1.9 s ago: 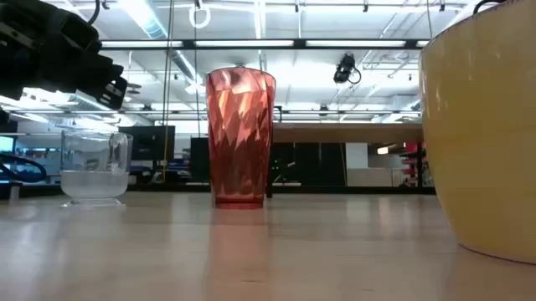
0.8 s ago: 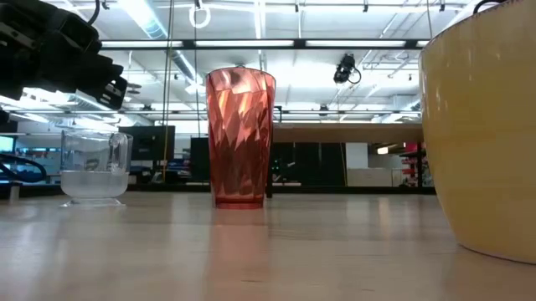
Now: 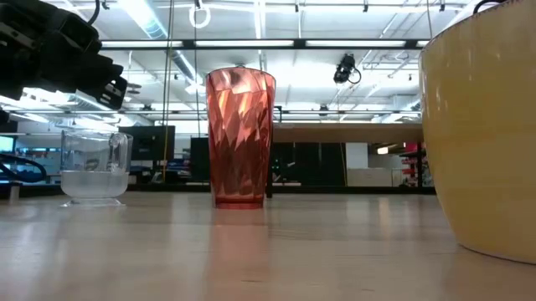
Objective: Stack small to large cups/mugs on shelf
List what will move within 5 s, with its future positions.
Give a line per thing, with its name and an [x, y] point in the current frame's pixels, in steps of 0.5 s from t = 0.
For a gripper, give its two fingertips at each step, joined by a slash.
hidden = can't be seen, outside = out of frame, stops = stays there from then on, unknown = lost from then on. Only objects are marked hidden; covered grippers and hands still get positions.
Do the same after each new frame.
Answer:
robot's left gripper: [121, 71]/[113, 66] [121, 71]/[113, 66] [121, 71]/[112, 65] [123, 65]/[114, 59] [122, 17]/[112, 10] outside outside outside [121, 10]/[115, 2] [128, 50]/[124, 44] [130, 78]/[128, 73]
robot's right gripper: [455, 59]/[453, 60] [455, 59]/[453, 60] [455, 59]/[453, 60] [455, 59]/[453, 60] [453, 40]/[450, 41] outside outside outside outside outside [273, 27]/[278, 36]

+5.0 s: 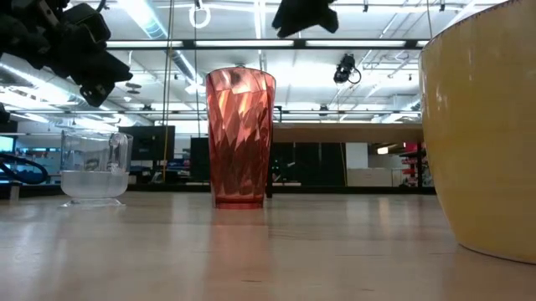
red translucent tumbler: [240, 137] [240, 137] [240, 137] [240, 137] [244, 135] [244, 135] [244, 135] [256, 132] [274, 132] [293, 80] [306, 40]
robot's left gripper: [130, 78]/[128, 73] [128, 84]/[125, 78] [127, 88]/[124, 83] [126, 89]/[124, 84] [126, 89]/[124, 84] [126, 89]/[124, 84] [126, 89]/[124, 84] [126, 89]/[124, 84] [126, 89]/[124, 84] stops
robot's right gripper: [273, 27]/[278, 36] [263, 65]/[268, 73] [259, 87]/[264, 93] [262, 90]/[267, 96] [264, 94]/[269, 99] [264, 94]/[269, 99] [265, 94]/[269, 99] [273, 99]/[275, 101] [275, 97]/[275, 97] [305, 50]/[305, 50] [318, 3]/[318, 4]

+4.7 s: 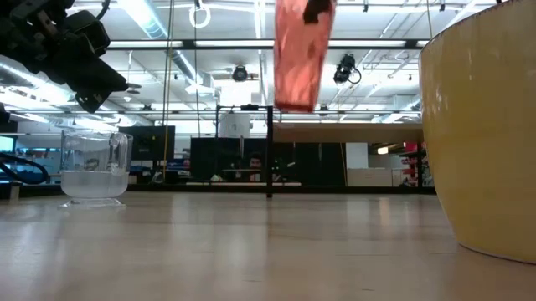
red translucent tumbler: [301, 45] [308, 37] [311, 46] [307, 78] [307, 83] [308, 84] [308, 85] [305, 83] [302, 84] stops
robot's right gripper: [310, 21]/[310, 21] [327, 5]/[327, 5] [326, 32]/[326, 32] [321, 53]/[321, 53] [321, 55]/[321, 55] [323, 62]/[323, 62] [321, 63]/[324, 64] [318, 63]/[323, 64] [316, 61]/[317, 61] stops

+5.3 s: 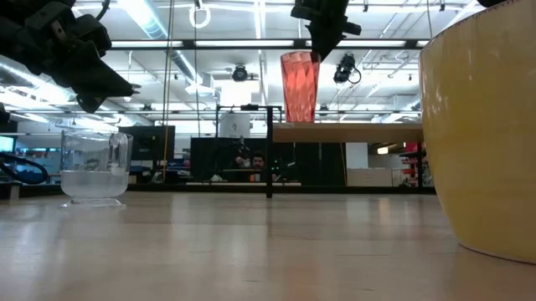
yellow and white mug: [496, 132] [496, 132] [496, 132] [496, 132] [496, 132] [496, 132] [494, 132] [490, 133] [420, 144] [355, 153] [339, 155]
robot's right gripper: [314, 61]/[318, 62] [311, 55]/[317, 56] [316, 9]/[321, 14] outside outside outside outside outside [493, 85]/[490, 98] [393, 119]/[396, 124] [384, 117]/[387, 122]

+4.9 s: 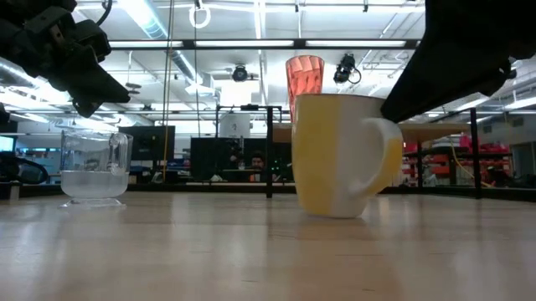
yellow and white mug: [342, 155] [327, 157] [327, 157] [327, 157] [327, 157] [327, 157] [327, 157] [327, 157] [327, 157] [336, 155] [339, 156]
robot's left gripper: [128, 100]/[127, 96] [128, 100]/[127, 96] [128, 100]/[127, 96] [128, 100]/[127, 96] [128, 100]/[127, 96] [128, 100]/[127, 96] [128, 104]/[127, 100] [128, 119]/[128, 116] stops
robot's right gripper: [385, 118]/[388, 123] [374, 100]/[377, 105] outside [323, 23]/[327, 33] outside outside [303, 22]/[309, 31] [330, 83]/[335, 87] [340, 113]/[343, 115] [338, 121]/[341, 123] [334, 112]/[338, 115]

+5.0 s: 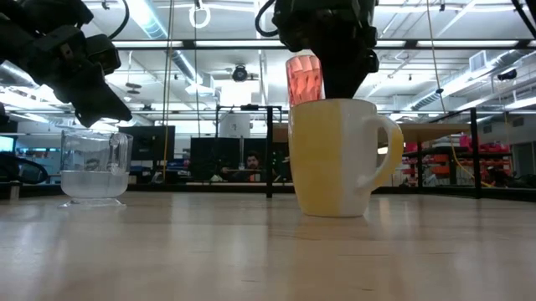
yellow and white mug: [339, 156] [339, 156] [345, 156] [341, 117] [321, 64] [321, 37] [346, 59] [369, 81] [370, 93] [365, 103] [360, 101]
robot's right gripper: [334, 112]/[338, 115] [344, 129]/[348, 131] [347, 130]/[348, 130] [354, 109]/[354, 109] [334, 48]/[334, 48] [341, 22]/[342, 23] [359, 47]/[360, 47] [392, 62]/[392, 62] [383, 75]/[384, 75] [377, 86]/[378, 86] [374, 87]/[374, 87]

